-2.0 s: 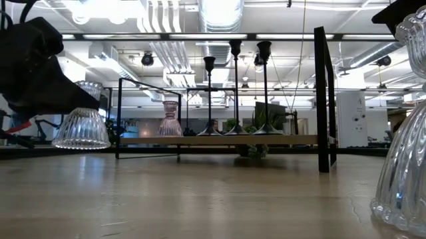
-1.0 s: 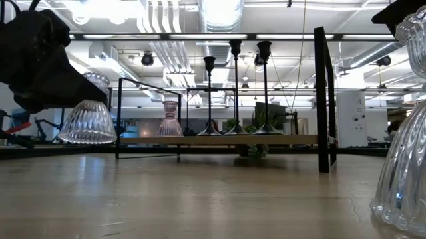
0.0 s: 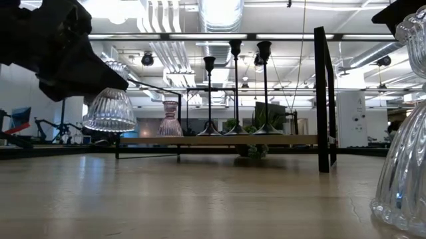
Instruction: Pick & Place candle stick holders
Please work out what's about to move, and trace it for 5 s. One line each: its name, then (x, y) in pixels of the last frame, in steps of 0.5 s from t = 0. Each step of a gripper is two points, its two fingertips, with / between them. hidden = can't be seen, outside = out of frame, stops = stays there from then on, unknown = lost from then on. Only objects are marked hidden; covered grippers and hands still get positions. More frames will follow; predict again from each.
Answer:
clear ribbed glass candlestick holder: (112, 98) (160, 104) (171, 105) (182, 106) (185, 110) (182, 116) stops
robot's left gripper: (124, 93)/(127, 87) (164, 95)/(172, 93) (191, 90)/(199, 89) (190, 96)/(198, 95) (186, 107)/(194, 106) (183, 112)/(191, 110) (183, 113)/(191, 112) (182, 114)/(190, 113) (182, 115)/(191, 113) (178, 116)/(194, 114) (178, 112)/(196, 109)

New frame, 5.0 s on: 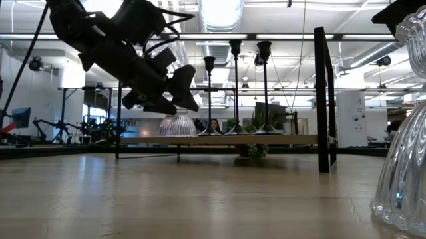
robot's left gripper: (178, 112)/(196, 109) (170, 108)/(188, 105) (146, 96)/(162, 90) (57, 57)/(36, 22) outside outside outside outside outside outside outside

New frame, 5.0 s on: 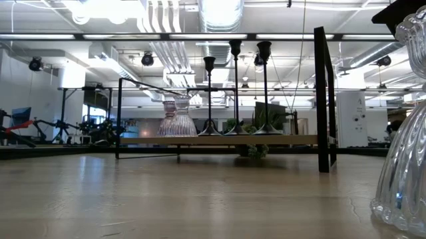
pink ribbed glass candlestick holder: hidden (16, 112) (79, 106) (142, 101) (193, 98) (196, 105) (199, 112) stops
robot's left gripper: outside (45, 99)/(39, 94) (153, 83)/(163, 81) (191, 90)/(200, 86) (199, 97)/(208, 95) (206, 108)/(214, 106) (207, 110)/(216, 108) (204, 113)/(213, 111) (202, 111)/(215, 109) (200, 98)/(215, 96) (204, 43)/(218, 38)

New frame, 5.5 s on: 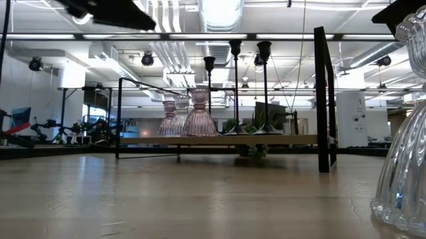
robot's left gripper: (149, 25)/(156, 25) (103, 38)/(89, 24) (140, 54)/(132, 41) (242, 78)/(245, 67) (274, 73)/(272, 52) (333, 105)/(354, 78) (371, 61)/outside outside outside outside outside

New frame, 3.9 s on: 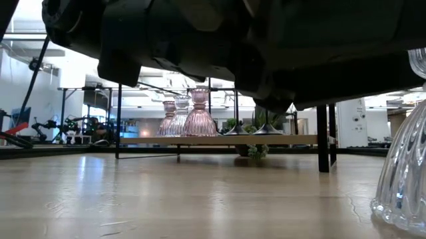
clear ribbed glass candlestick holder: (423, 125) (422, 121) (420, 118) (395, 109) (313, 86) (240, 73) (240, 90) (243, 102) (241, 109) stops
robot's left gripper: outside outside outside outside (308, 77)/(321, 67) (242, 73)/(250, 68) (244, 85)/(253, 82) (244, 94)/(255, 93) (237, 102)/(248, 101) (234, 106)/(245, 105) (236, 108)/(247, 107)

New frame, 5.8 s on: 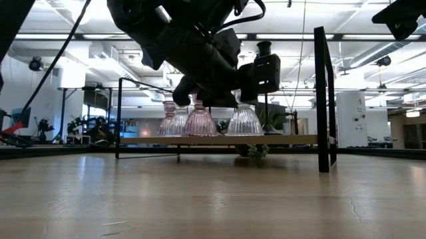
robot's left gripper: (237, 103)/(254, 101) (233, 84)/(257, 81) (255, 47)/(279, 40) (266, 71)/(270, 70) (279, 98)/(279, 98) (271, 99)/(271, 99) (292, 56)/(292, 56) (229, 1)/(229, 1) (162, 66)/(162, 66) (164, 102)/(164, 102) (187, 104)/(187, 104)

